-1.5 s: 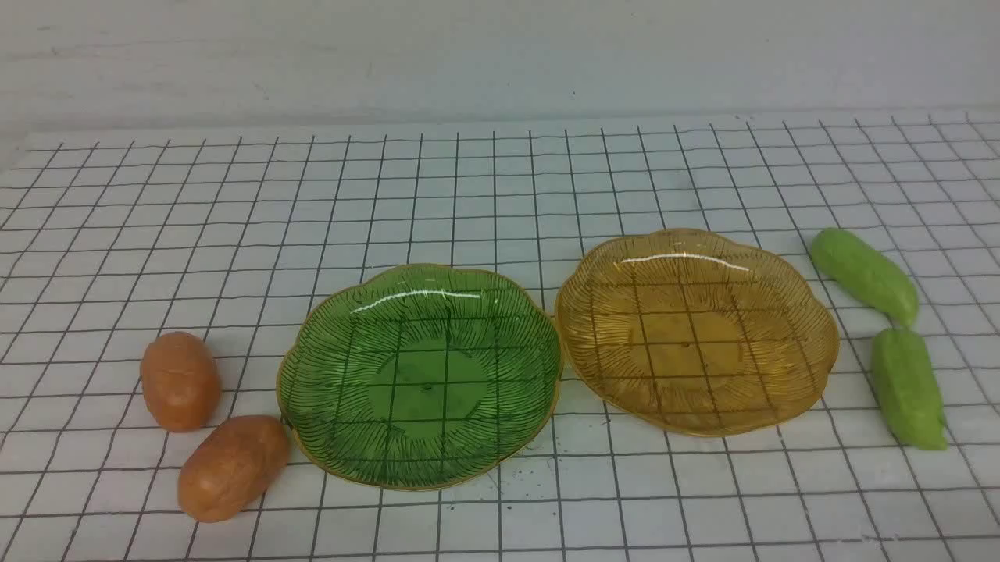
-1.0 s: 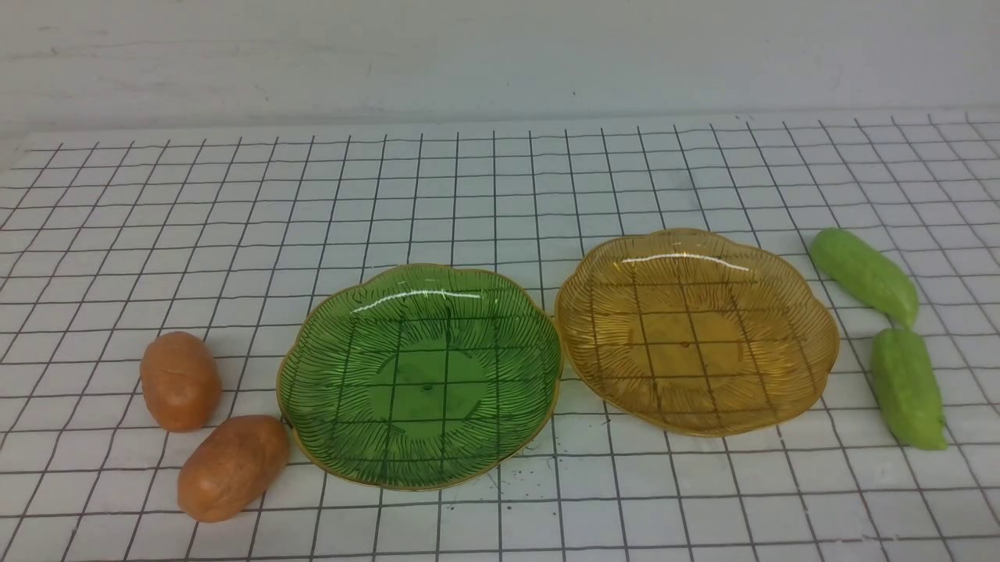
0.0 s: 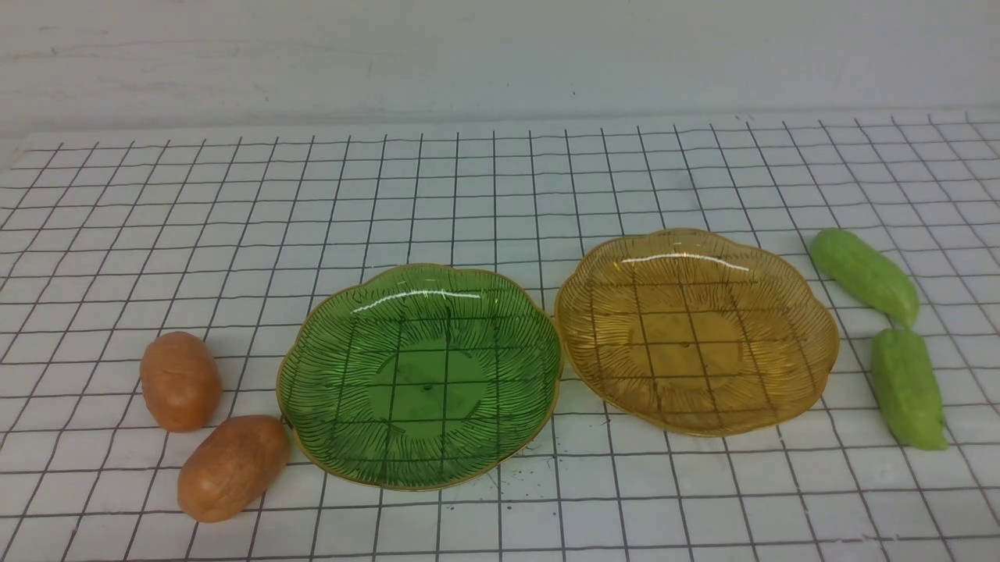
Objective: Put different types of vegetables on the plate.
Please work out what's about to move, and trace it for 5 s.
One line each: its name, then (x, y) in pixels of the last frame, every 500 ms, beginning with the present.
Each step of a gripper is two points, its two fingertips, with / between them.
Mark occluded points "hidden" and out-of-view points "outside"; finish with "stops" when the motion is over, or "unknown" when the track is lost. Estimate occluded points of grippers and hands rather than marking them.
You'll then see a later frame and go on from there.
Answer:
green gourd: (908, 387) (908, 387) (908, 387) (908, 387) (908, 387) (908, 387) (919, 390) (829, 370) (739, 349) (667, 332) (667, 330)
robot's left gripper: outside outside (101, 527)/(101, 527) (193, 470)/(193, 470) (228, 536)/(229, 536) (224, 528)/(227, 527) (224, 528)/(227, 527) (224, 528)/(227, 527) (223, 528)/(229, 527) (223, 528)/(228, 527) (224, 538)/(229, 537)
robot's right gripper: outside outside outside outside (992, 394)/outside (895, 382)/(963, 377) (904, 425)/(955, 418) (831, 269)/(883, 266) (694, 365)/(747, 348) (807, 236)/(883, 218) (873, 316)/(940, 310)

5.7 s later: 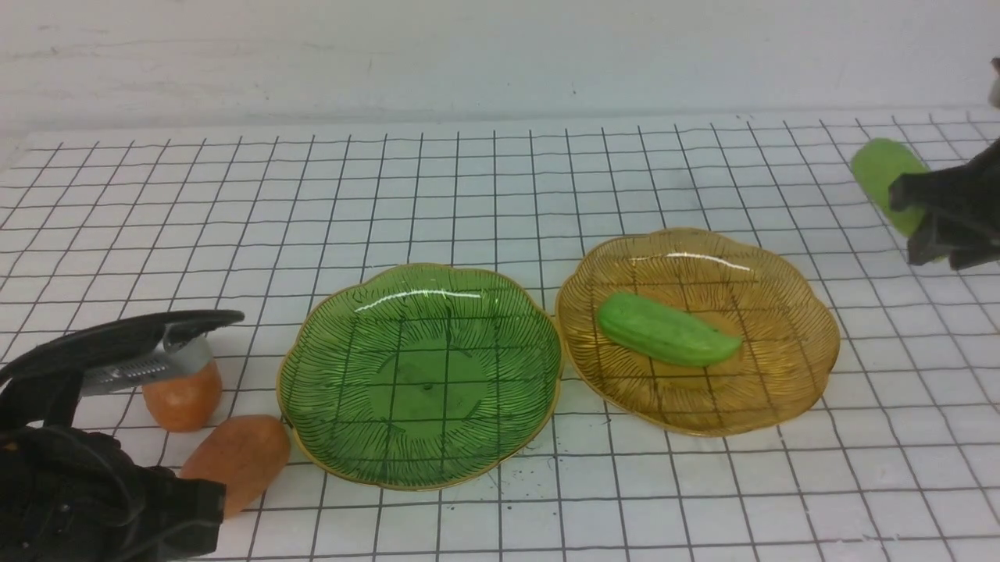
green gourd: (898, 190) (814, 254) (766, 325) stops
brown potato: (234, 467) (234, 467) (234, 467) (234, 467) (234, 466) (228, 472) (261, 414) (411, 358) (461, 368) (424, 367) (419, 366)
robot's left gripper: (206, 538)/(211, 537) (187, 528)/(218, 525) (175, 512)/(215, 508) (158, 459)/(219, 459) (205, 438)/(253, 464) (219, 447)/(262, 469) (180, 372)/(232, 383) (419, 357)/(468, 346) (420, 329)/(481, 301) (139, 313)/(142, 312) (137, 353)/(183, 343)
robot's right gripper: (920, 257)/(952, 260) (752, 354)/(785, 351) (750, 402)/(831, 398) (791, 383)/(854, 376) (811, 381)/(871, 367) (811, 380)/(871, 367) (811, 380)/(871, 367) (807, 374)/(867, 361) (806, 371)/(866, 357) stops

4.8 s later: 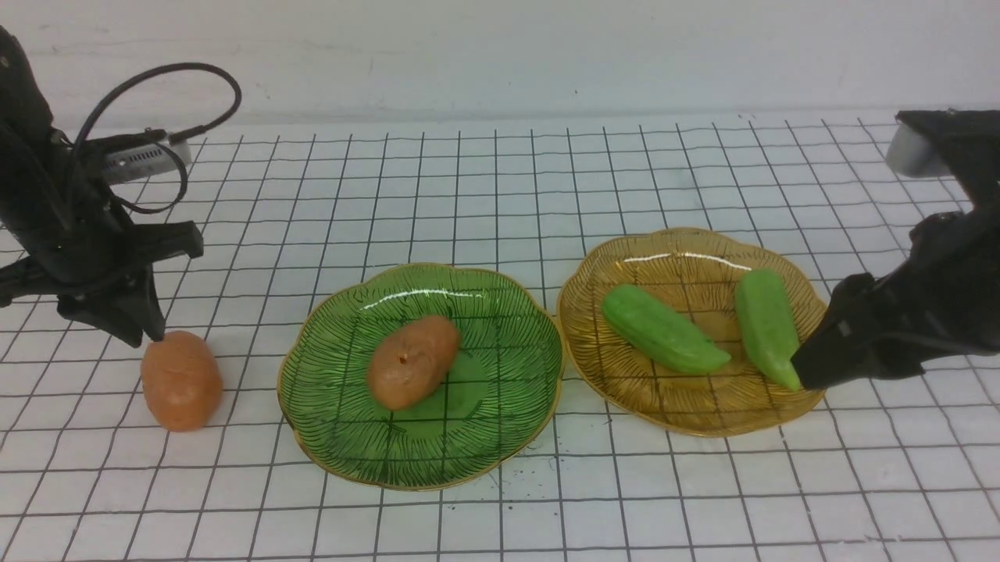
brown potato: (414, 362) (427, 372) stops
brown potato: (181, 381) (181, 381) (167, 322) (324, 331) (345, 366) stops
robot's left gripper: (144, 336)/(160, 332) (144, 384)/(207, 367) (141, 326)/(198, 313) (322, 346)/(372, 352) (309, 349)/(375, 360) (309, 348)/(362, 359) (308, 310)/(324, 313) (266, 188)/(268, 188) (242, 137)/(244, 138) (158, 171)/(159, 171) (166, 311)/(167, 311)
robot's right gripper: (806, 371)/(865, 356) (803, 362)/(862, 348) (803, 362)/(862, 347) (803, 373)/(861, 358) (903, 388)/(907, 386) outside outside outside outside outside outside

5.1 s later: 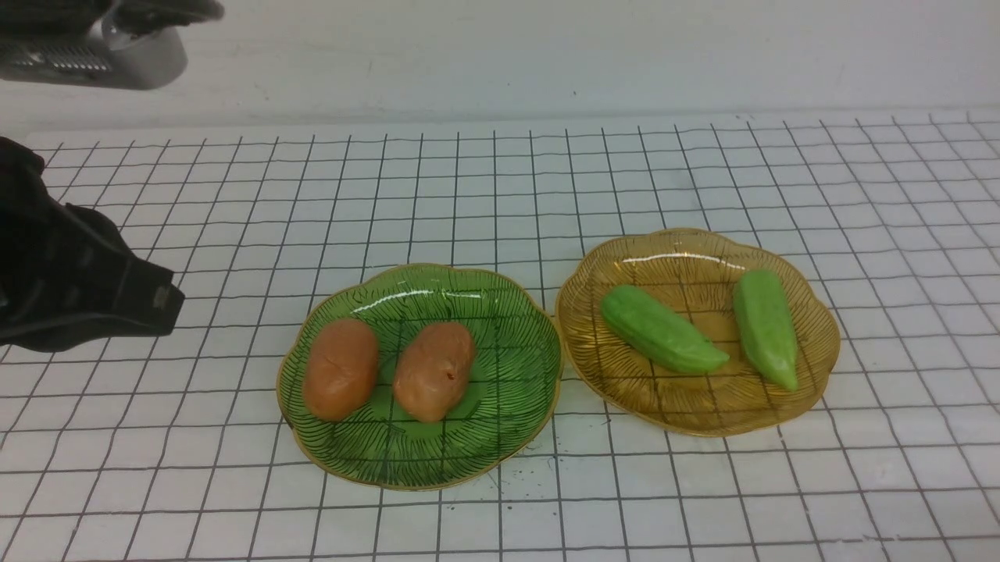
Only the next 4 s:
robot's left gripper: (166, 311)/(167, 311) (166, 311)/(167, 311) (142, 306)/(142, 306) (78, 462)/(78, 462) (125, 545)/(125, 545) outside outside stops

